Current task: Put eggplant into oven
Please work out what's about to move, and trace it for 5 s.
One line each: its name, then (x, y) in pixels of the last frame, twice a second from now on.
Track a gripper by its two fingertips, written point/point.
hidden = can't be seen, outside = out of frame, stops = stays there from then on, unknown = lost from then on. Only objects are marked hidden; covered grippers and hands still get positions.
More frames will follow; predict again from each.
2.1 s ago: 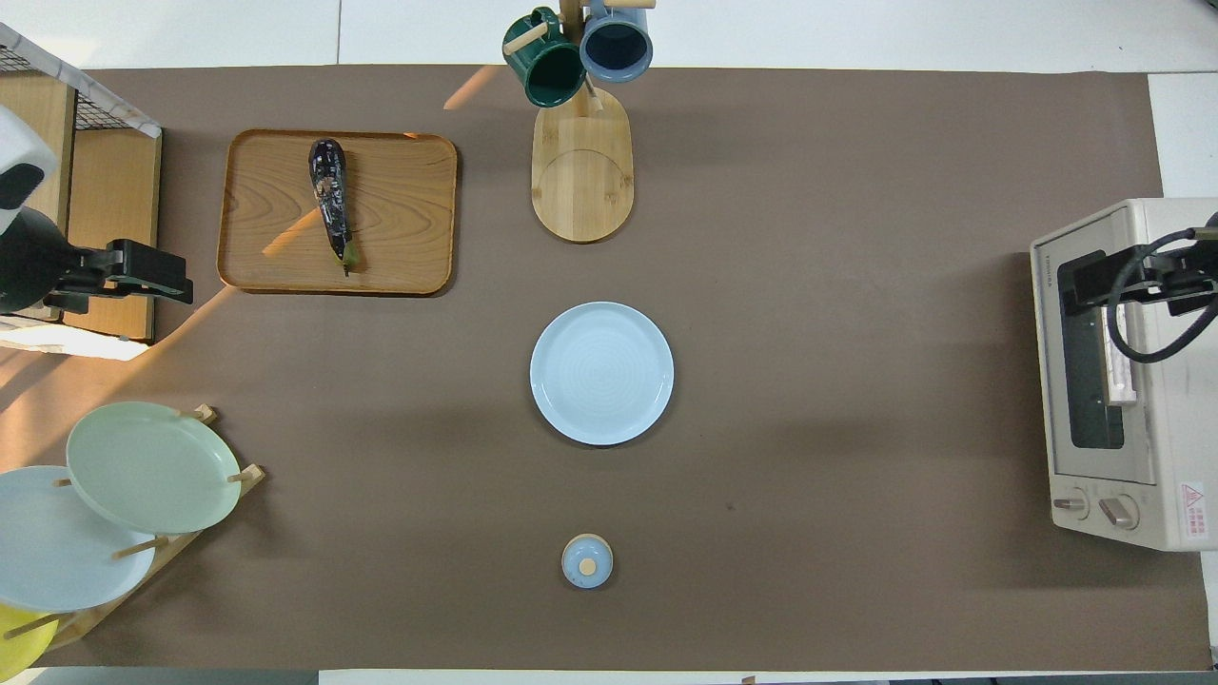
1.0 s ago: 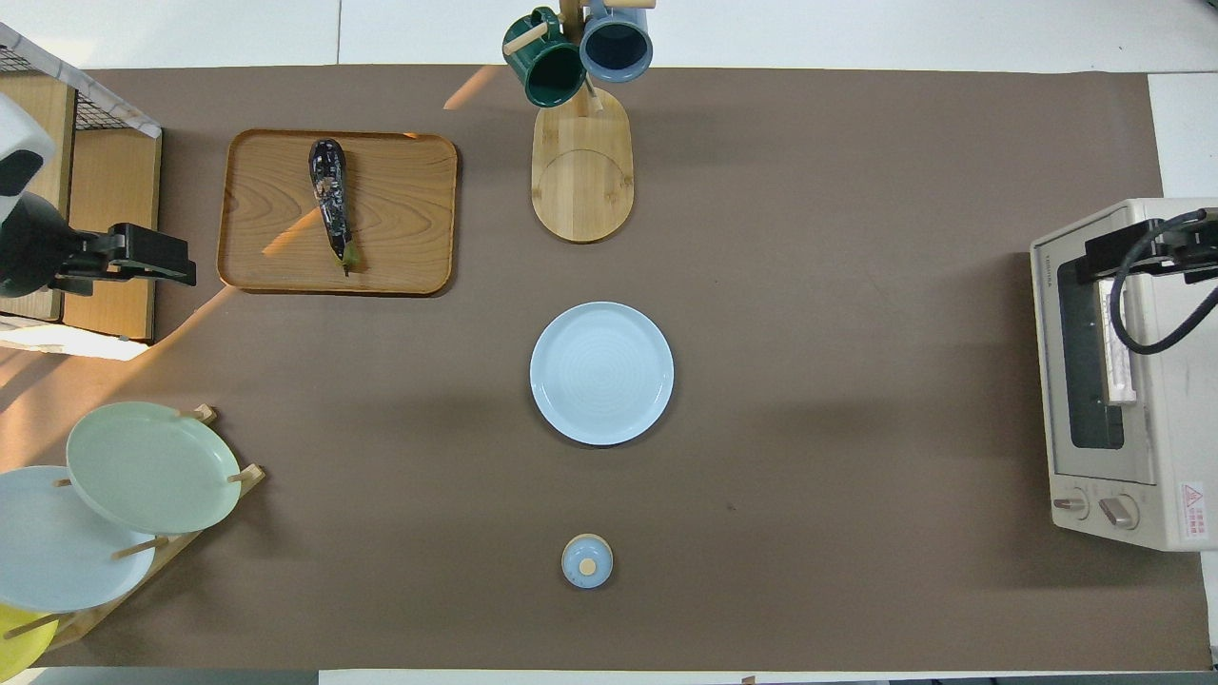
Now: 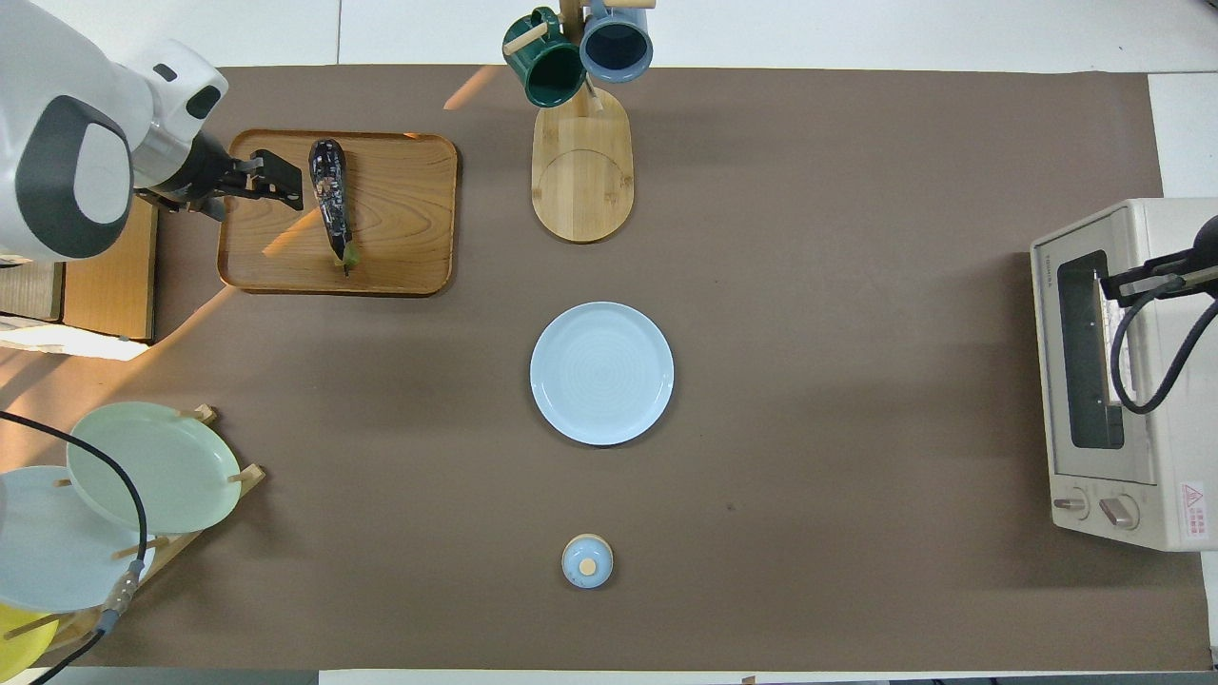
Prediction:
dark purple eggplant: (333, 202) (333, 202) (333, 202) (338, 202) (332, 197) (323, 193) (376, 224) (511, 289) (543, 321) (575, 354) (575, 354)
oven door with glass window: (1094, 346) (1094, 346) (1094, 346) (1074, 348) (1031, 353) (989, 358) stops
robot's left gripper: (293, 198)/(221, 209) (333, 189)/(269, 198) (355, 203)/(295, 211) (355, 203)/(306, 208) (347, 207)/(325, 209) (315, 197)/(291, 200) (391, 231)/(363, 237) (524, 290)/(499, 295) (587, 339)/(564, 344) (586, 347)/(564, 353) (597, 336)/(538, 351)
robot's right gripper: (1113, 287)/(1110, 287) (1115, 316)/(1114, 316) (1112, 322)/(1111, 322) (1093, 323)/(1092, 323) (970, 332)/(970, 332) (910, 342)/(909, 342) (907, 345)/(907, 345) (906, 333)/(896, 333) (927, 321)/(873, 321) (940, 310)/(867, 311) (949, 302)/(874, 304)

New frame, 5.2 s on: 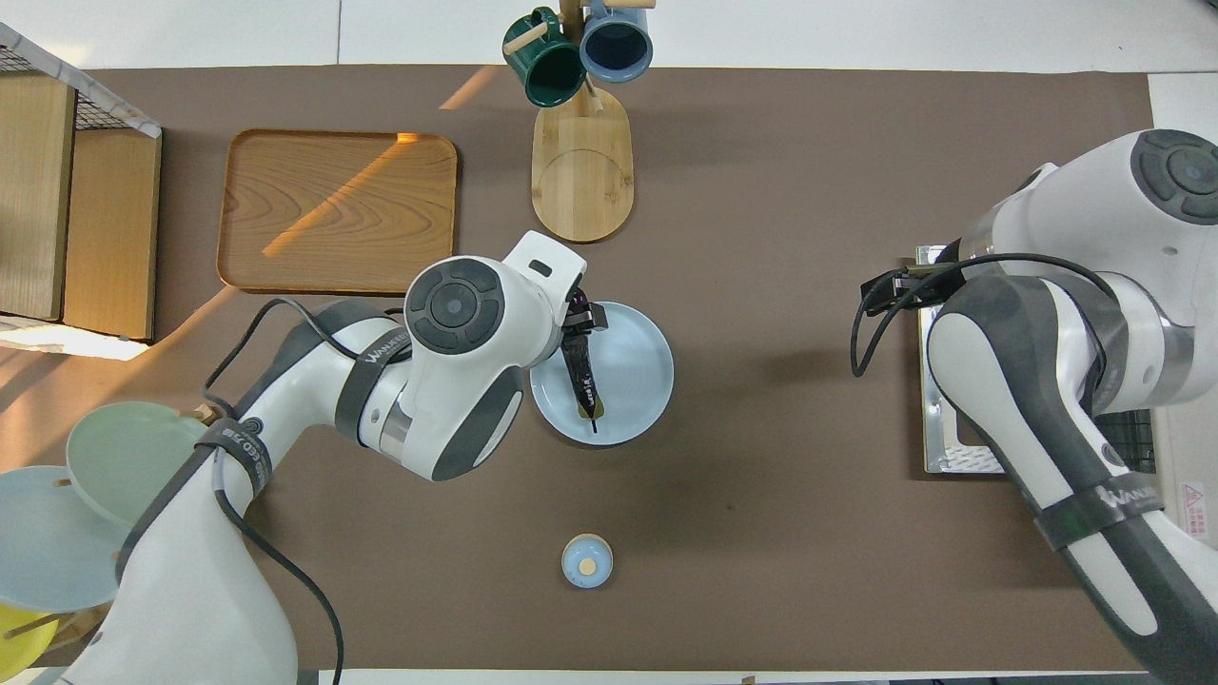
dark purple eggplant: (575, 354) (575, 354) hidden hidden (575, 354) (580, 356) (584, 360) (584, 364) (584, 365) (610, 350) hidden
light blue plate: (601, 373) (601, 373) hidden hidden (601, 373) (604, 373) (605, 373) (605, 373) (605, 373) (630, 356) (788, 309)
robot's left gripper: (585, 324)/(518, 342) (483, 249)/(409, 269) (292, 211)/(209, 220) (205, 257)/(111, 258) (190, 284)/(91, 283) (171, 308)/(69, 307) (174, 313)/(73, 313) (172, 313)/(70, 312) (165, 312)/(63, 312) stops
robot's right gripper: (946, 304)/(872, 306) (876, 289)/(798, 295) (723, 301)/(643, 303) (586, 311)/(513, 306) (520, 363)/(457, 366) (531, 356)/(483, 358) (534, 357)/(497, 359) (545, 359)/(506, 362) (545, 364)/(523, 365) (549, 363)/(548, 363) (676, 316)/(674, 316)

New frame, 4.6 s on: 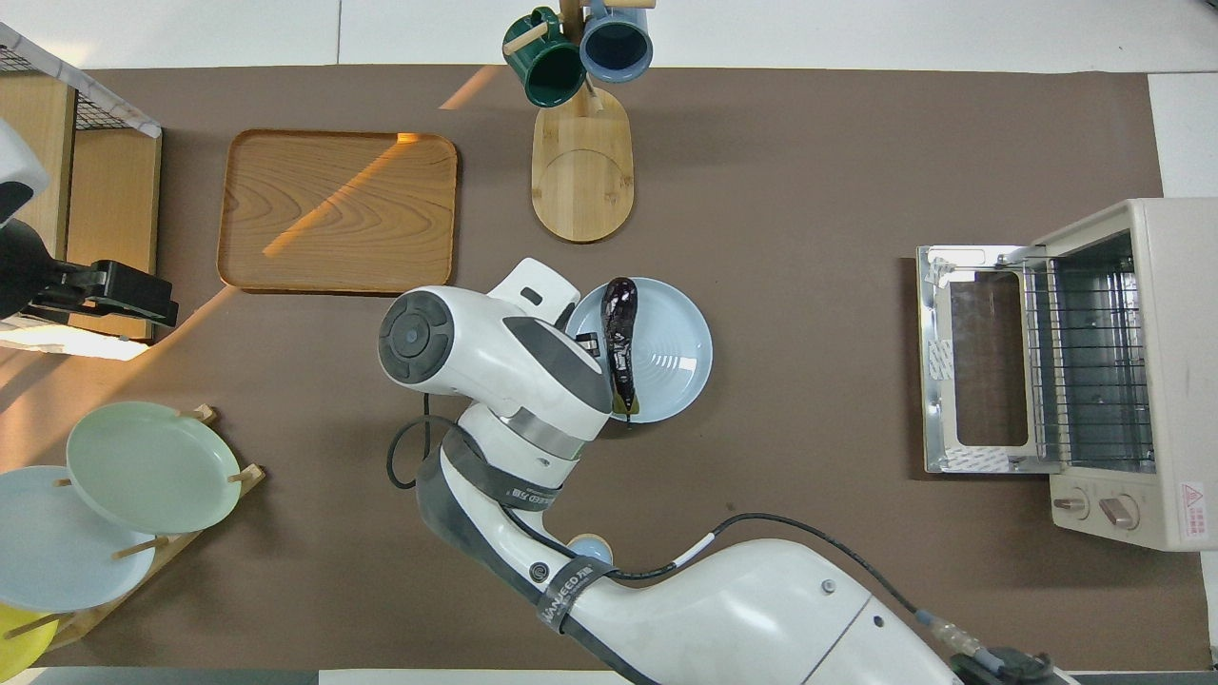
dark purple eggplant: (620, 344) hidden hidden hidden hidden hidden (1066, 316) (1066, 316) (1066, 316) (1066, 316) hidden
light blue plate: (639, 350) (839, 295) hidden (1081, 333) (1076, 333) hidden (1083, 335) (1083, 335) (1083, 335) (1083, 335) hidden
oven door with glass window: (986, 358) (986, 358) (986, 358) (986, 358) (986, 358) (986, 358) (986, 358) (986, 358) (986, 358) (986, 358) (1023, 354)
robot's right gripper: (568, 354)/(567, 355) (733, 306)/(732, 306) (946, 330)/(945, 330) (1010, 345)/(1009, 345) (1032, 347)/(1004, 355) (959, 329)/(959, 329) (876, 336)/(875, 336) (887, 344)/(887, 344) (900, 349)/(900, 349) (910, 352)/(910, 352) (931, 345)/(930, 345)

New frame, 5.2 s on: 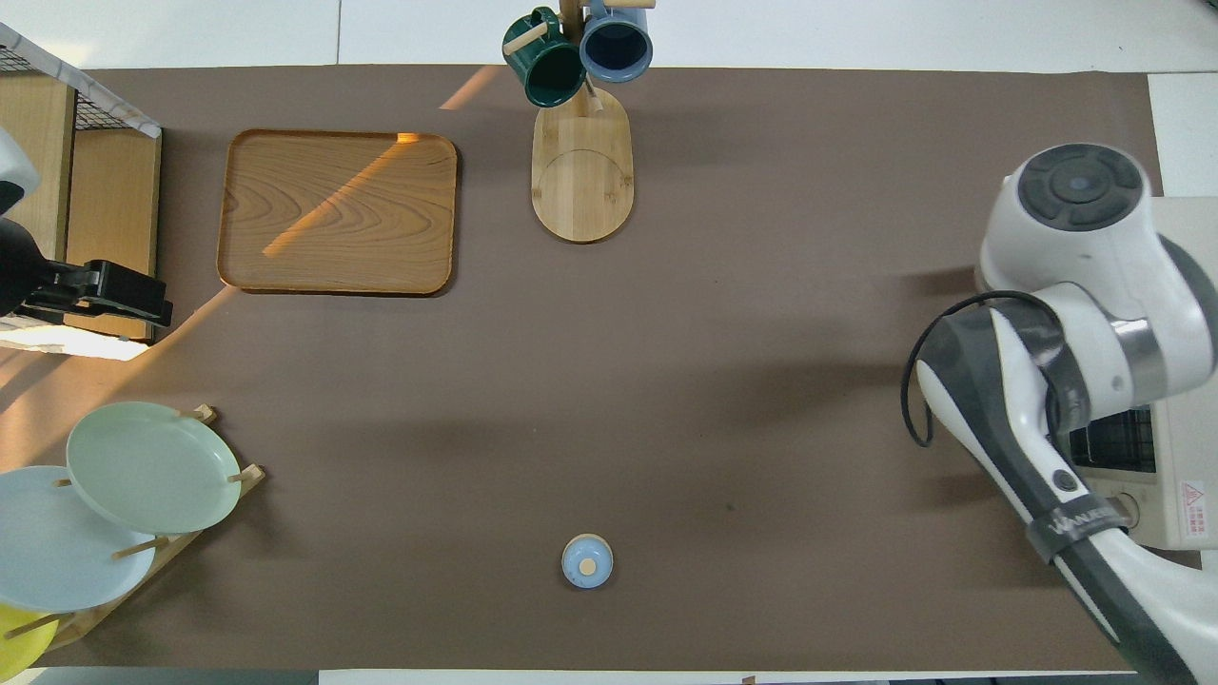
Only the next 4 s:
oven door with glass window: (1043, 352) (1094, 346) stops
robot's right gripper: (997, 328)/(997, 328) (1107, 323)/(1106, 323) (1154, 281)/(1103, 302) (1162, 281)/(1068, 303) (1118, 278)/(1020, 298) (1129, 285)/(1032, 299) (1158, 290)/(1060, 300) (1168, 288)/(1068, 297) (1138, 285)/(1039, 299)

